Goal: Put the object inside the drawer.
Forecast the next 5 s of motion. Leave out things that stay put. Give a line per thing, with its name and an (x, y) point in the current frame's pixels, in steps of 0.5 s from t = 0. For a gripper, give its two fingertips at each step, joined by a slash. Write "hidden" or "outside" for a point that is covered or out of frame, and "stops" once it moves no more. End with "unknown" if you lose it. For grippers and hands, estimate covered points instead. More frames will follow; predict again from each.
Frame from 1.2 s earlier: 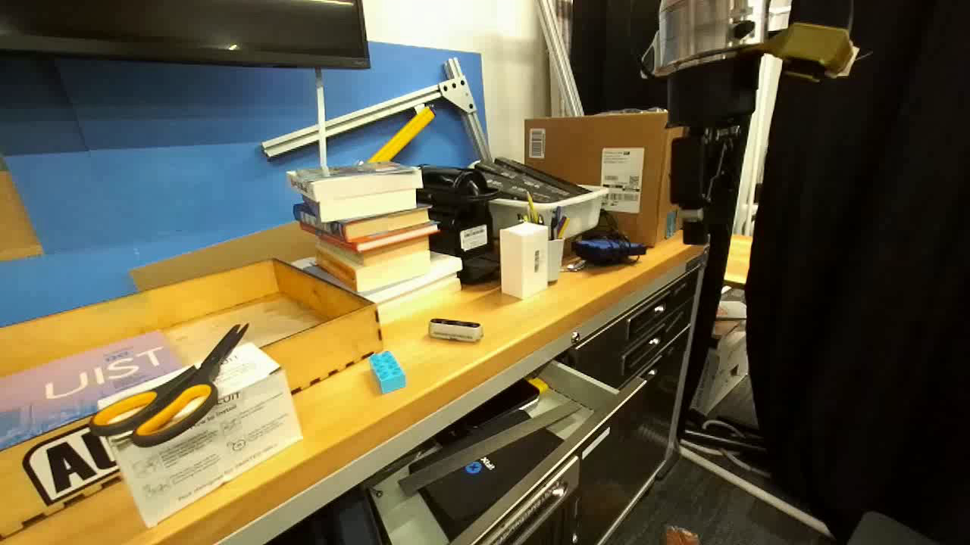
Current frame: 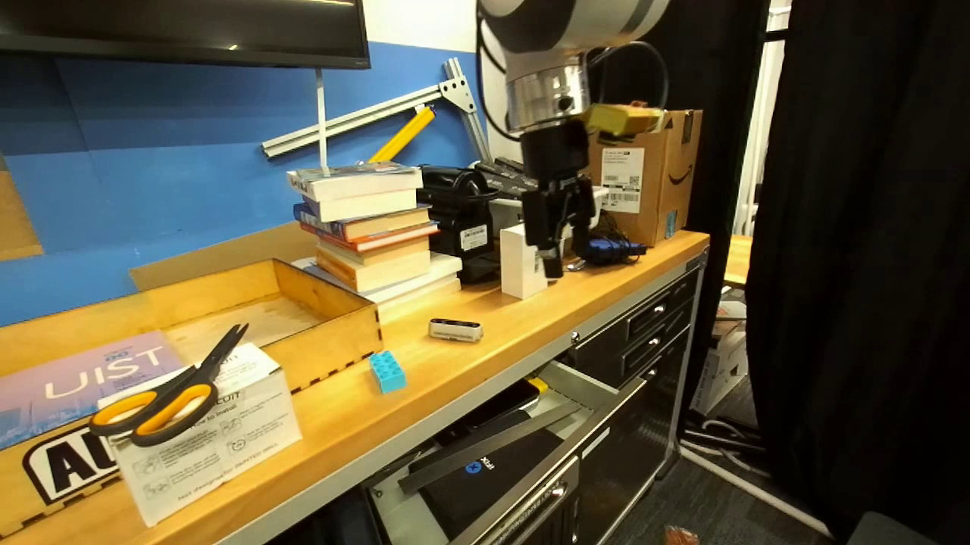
blue toy brick: (386, 371) (386, 371) (386, 371) (388, 370) (410, 371) (484, 379) (528, 391) (530, 411) (531, 431) (530, 435) (520, 428)
gripper: (583, 255)/(558, 277) (473, 290)/(438, 314) (427, 314)/(381, 342) (421, 350)/(374, 382) (412, 361)/(387, 379) (481, 362)/(469, 375) (546, 391)/(540, 405) (560, 397)/(554, 430) (644, 435)/(650, 475) (622, 425)/(610, 462) (603, 437)/(571, 473)

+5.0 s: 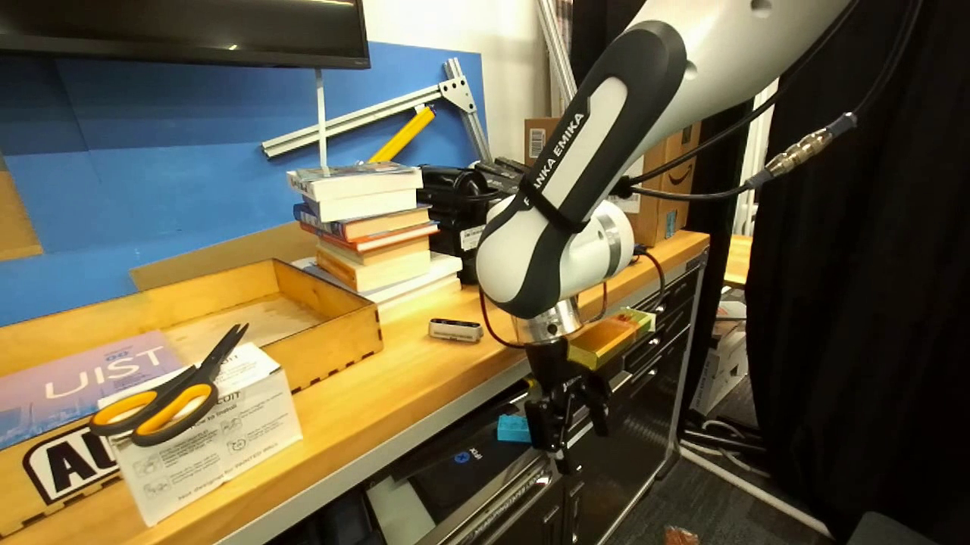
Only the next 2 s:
blue toy brick: (520, 428) (494, 411) hidden hidden hidden
black metal drawer: (487, 456) (464, 453) (454, 455) (444, 457) (435, 459)
gripper: (603, 437)/(571, 473) (576, 412)/(541, 451) (557, 390)/(521, 426) (552, 381)/(516, 417) (554, 374)/(517, 411)

